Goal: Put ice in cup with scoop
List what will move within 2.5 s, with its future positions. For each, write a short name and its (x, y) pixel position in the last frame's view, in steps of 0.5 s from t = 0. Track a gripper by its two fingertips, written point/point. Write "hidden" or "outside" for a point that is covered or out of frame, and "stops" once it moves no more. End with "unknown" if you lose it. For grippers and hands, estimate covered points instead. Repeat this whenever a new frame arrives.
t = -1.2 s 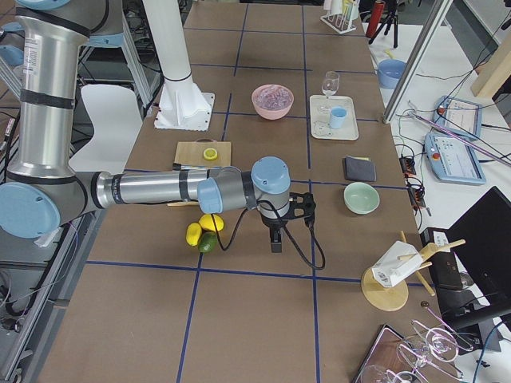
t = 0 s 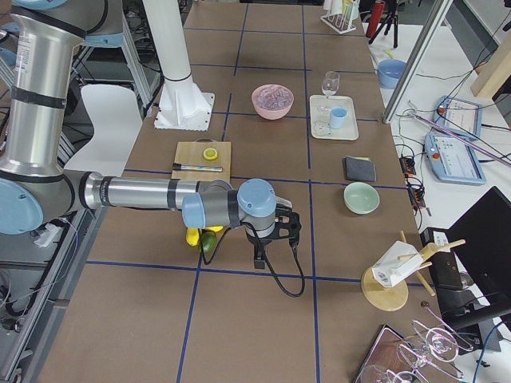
robot's right gripper: (262, 236)/(260, 264) (266, 234)/(262, 262) (269, 223)/(264, 250) (280, 221)/(276, 249) stops

